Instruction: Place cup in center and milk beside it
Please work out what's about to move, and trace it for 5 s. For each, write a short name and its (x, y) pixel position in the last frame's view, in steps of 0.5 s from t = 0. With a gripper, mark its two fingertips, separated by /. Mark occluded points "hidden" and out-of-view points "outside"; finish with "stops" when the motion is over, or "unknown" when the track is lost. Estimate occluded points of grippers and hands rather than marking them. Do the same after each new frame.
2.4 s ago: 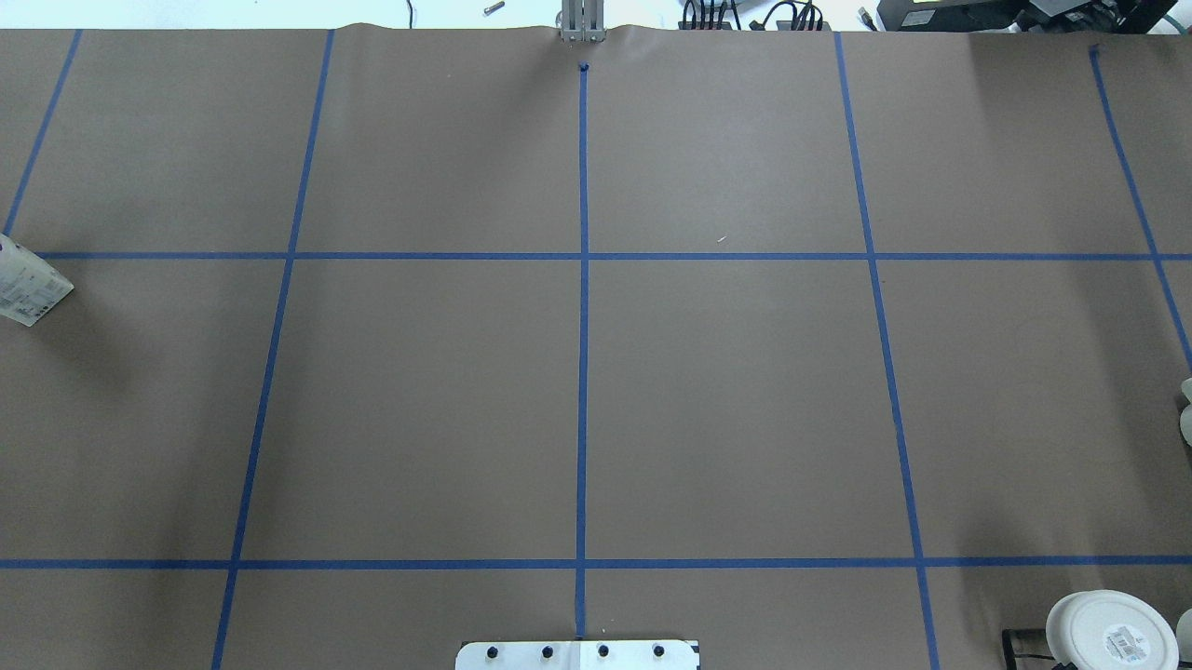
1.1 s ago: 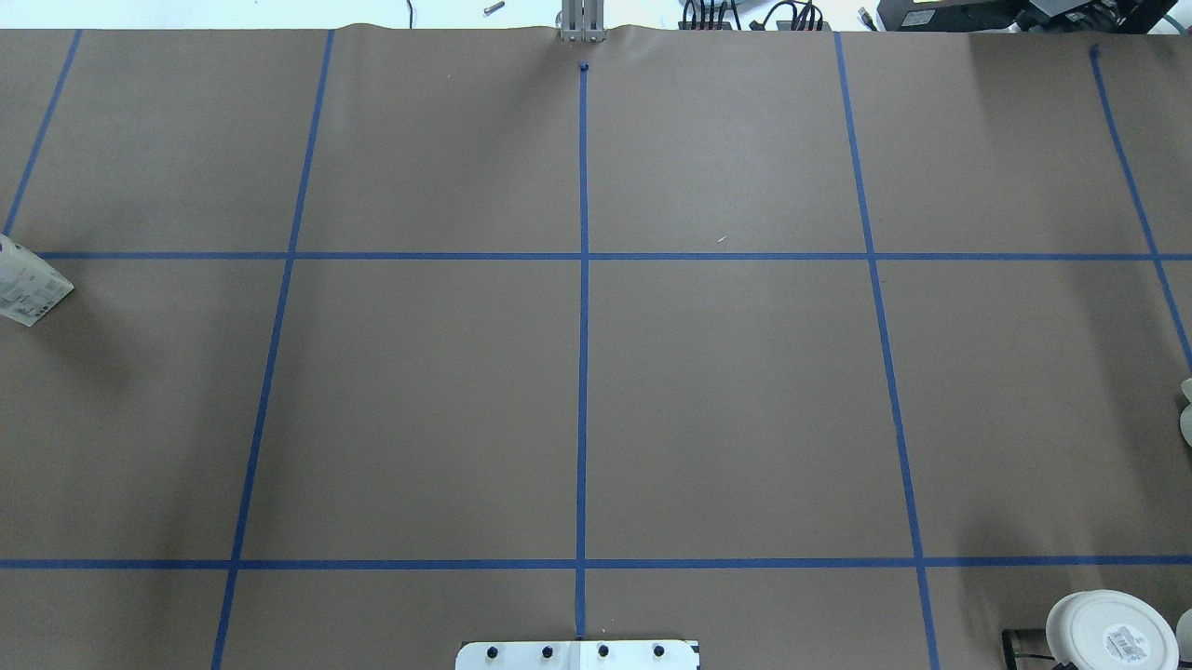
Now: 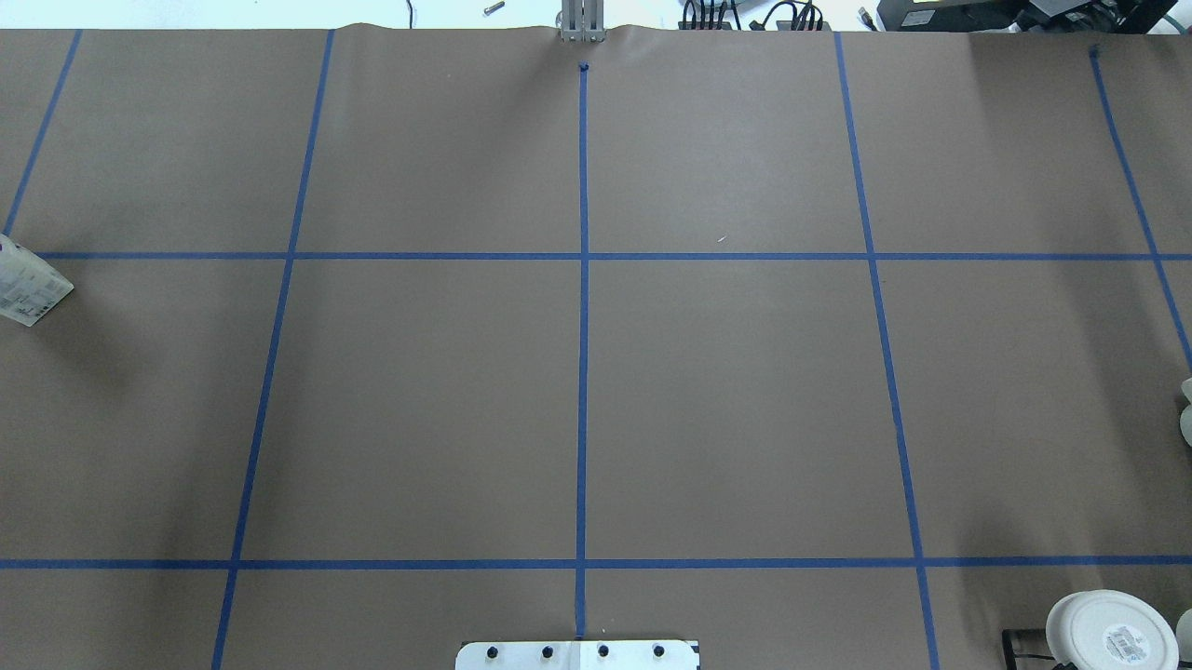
white mug: (1188, 413) (1188, 413) (1188, 413) (1188, 413) (1188, 413) (1188, 413) (1188, 413) (1186, 412) (1153, 373) (1083, 288) (1013, 203)

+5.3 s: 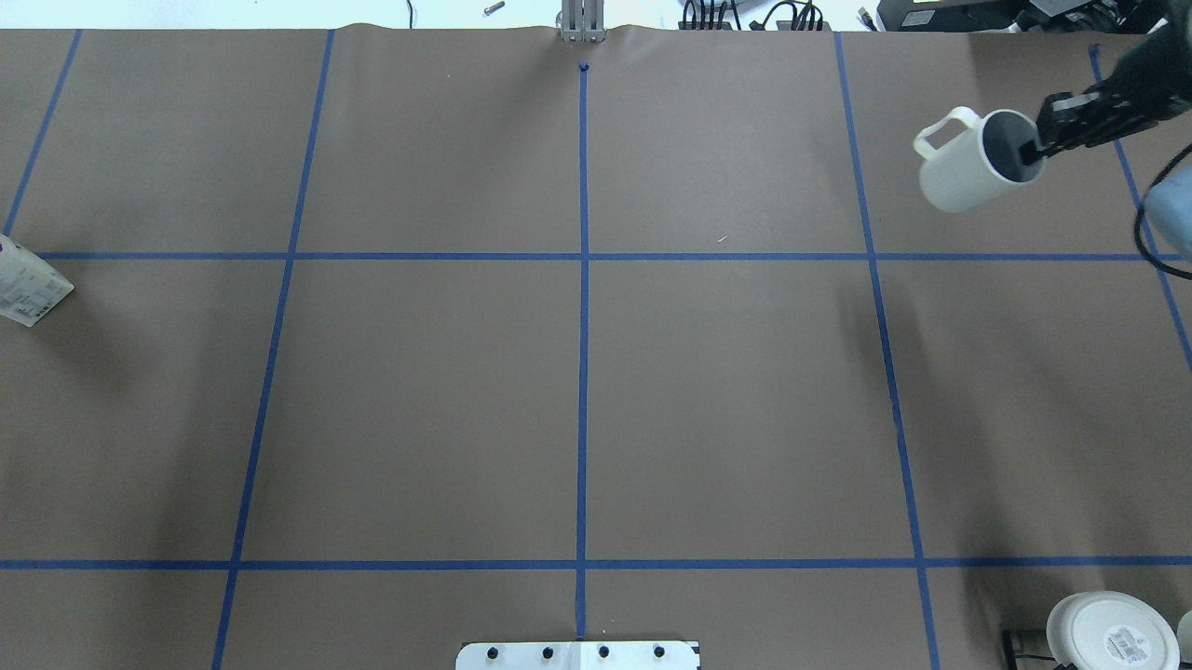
white mug: (978, 160) (845, 184) (712, 208) (641, 232) (618, 237) (605, 237) stops
right gripper: (1024, 155)/(1041, 156) (875, 174)/(894, 175) (726, 193)/(746, 193) (646, 213)/(666, 213) (622, 219)/(643, 220) (608, 219)/(628, 220) (597, 225)/(630, 220) (603, 215)/(667, 199) (662, 171)/(741, 148) (782, 133)/(866, 120) (884, 112)/(975, 106)

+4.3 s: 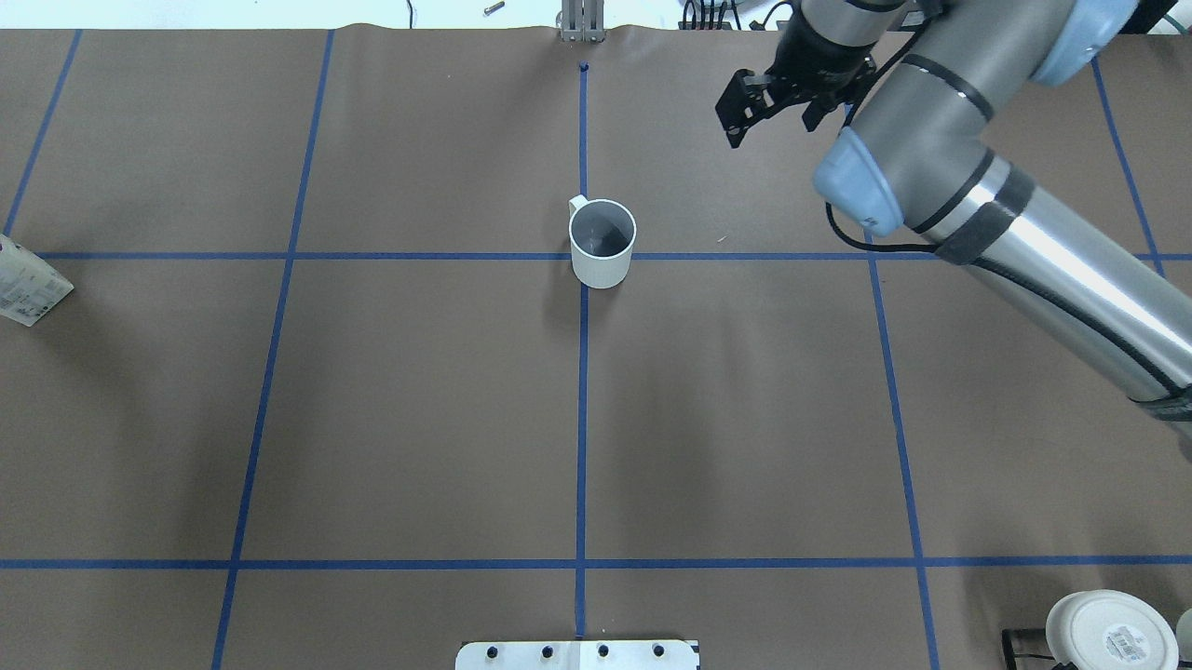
right gripper: (732, 145)/(812, 128) (865, 112)/(956, 106) (890, 114)/(981, 109) (890, 116)/(981, 111) (887, 121)/(978, 115) (877, 134)/(966, 129) (868, 147)/(957, 140) stops

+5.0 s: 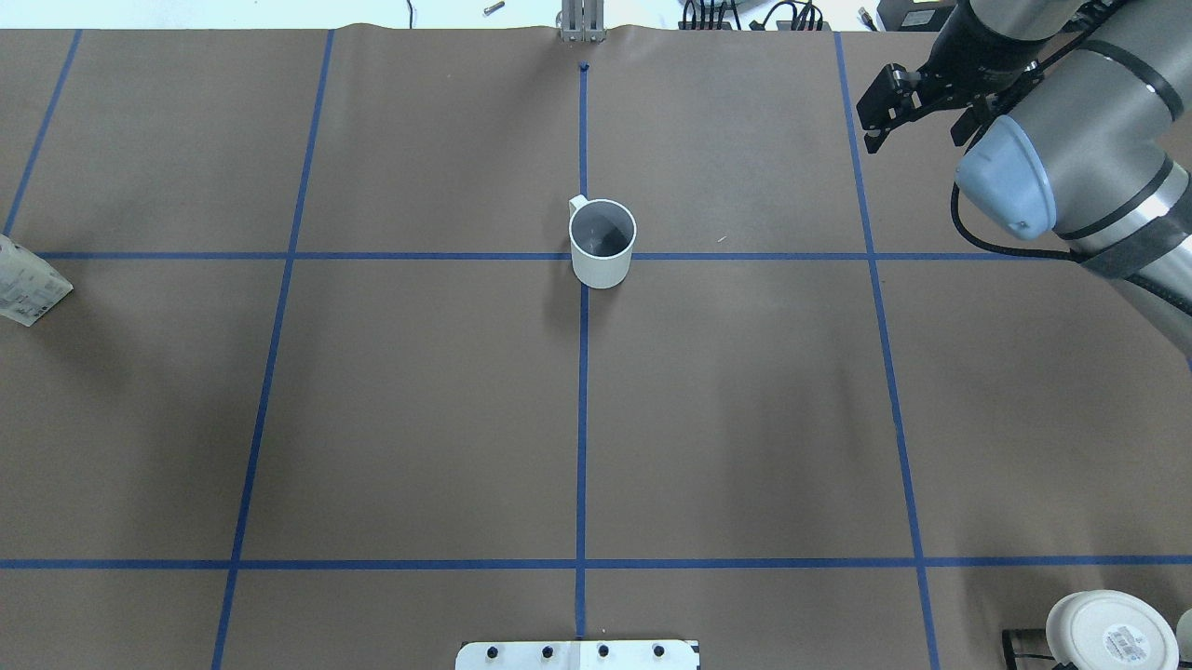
blue and white milk carton: (17, 277) (17, 277) (17, 277) (17, 277) (19, 258) (46, 177) (174, 152) (380, 171) (437, 193) (493, 214) (533, 229)
left gripper: outside outside outside outside outside outside (94, 102)/(141, 99) (312, 112)/(375, 109) (373, 142)/(441, 136) (434, 171)/(507, 162) (426, 187)/(506, 177)
right gripper: (870, 153)/(957, 145) (870, 153)/(957, 145) (868, 154)/(956, 147) (868, 156)/(956, 149) (868, 156)/(956, 149) (868, 156)/(956, 149) (870, 158)/(957, 150) (874, 160)/(961, 152) (875, 158)/(963, 151) (876, 157)/(964, 150) (898, 153)/(985, 144)

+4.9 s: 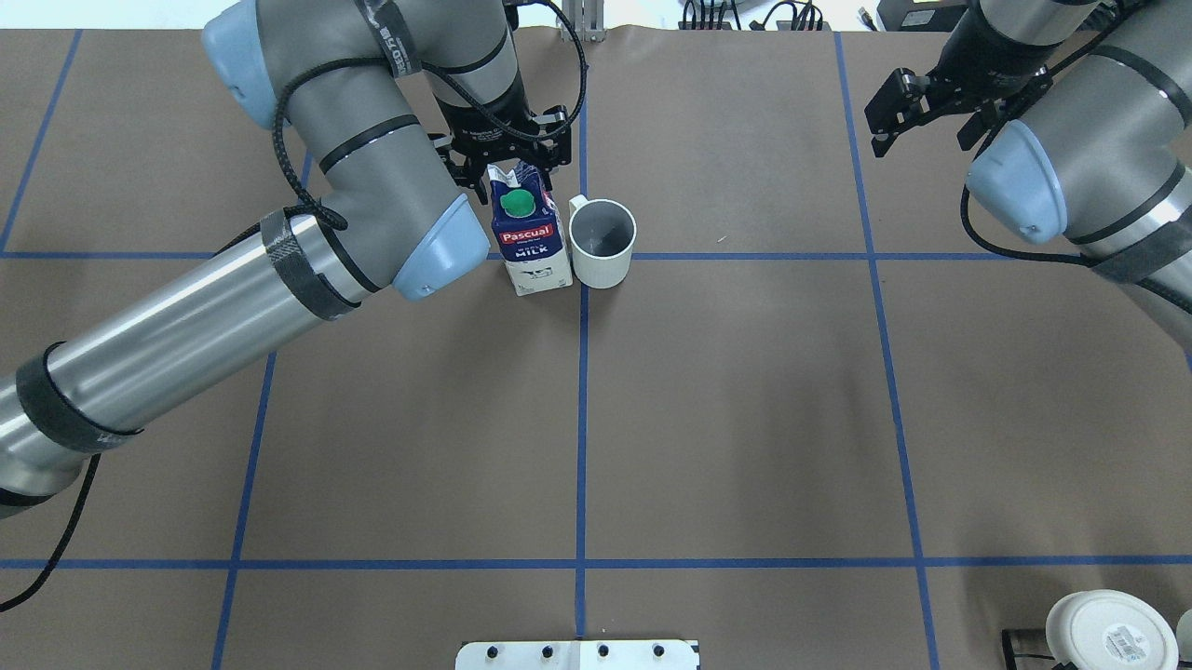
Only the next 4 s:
left gripper: (477, 192)/(553, 180) (309, 177)/(396, 168) (160, 164)/(257, 156) outside outside outside outside outside outside
right gripper: (877, 156)/(965, 149) (947, 144)/(1032, 131) (1010, 134)/(1091, 115) outside outside outside outside outside outside

